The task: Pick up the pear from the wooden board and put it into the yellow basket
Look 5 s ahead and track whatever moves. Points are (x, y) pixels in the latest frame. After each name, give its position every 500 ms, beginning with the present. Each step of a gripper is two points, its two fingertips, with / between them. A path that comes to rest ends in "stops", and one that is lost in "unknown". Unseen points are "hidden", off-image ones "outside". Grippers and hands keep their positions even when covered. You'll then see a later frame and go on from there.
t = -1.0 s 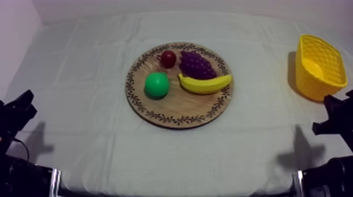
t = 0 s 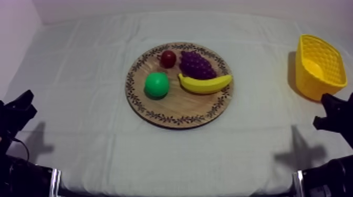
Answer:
right gripper: (322, 96)/(326, 94) outside outside outside (178, 15)/(183, 15) (173, 19)/(188, 22) (164, 35)/(189, 38) (153, 55)/(186, 59) (147, 70)/(182, 74) (147, 77)/(179, 79) (148, 83)/(175, 83)

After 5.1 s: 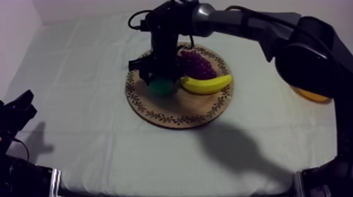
green toy pear: (161, 83) (207, 48) (253, 14) (302, 6) (325, 36) (315, 70) (317, 67) (319, 64) (317, 63) (314, 66) (313, 67)
right gripper: (148, 85)/(174, 84) outside outside outside (317, 24)/(338, 35) (320, 31)/(344, 47) outside outside outside outside outside

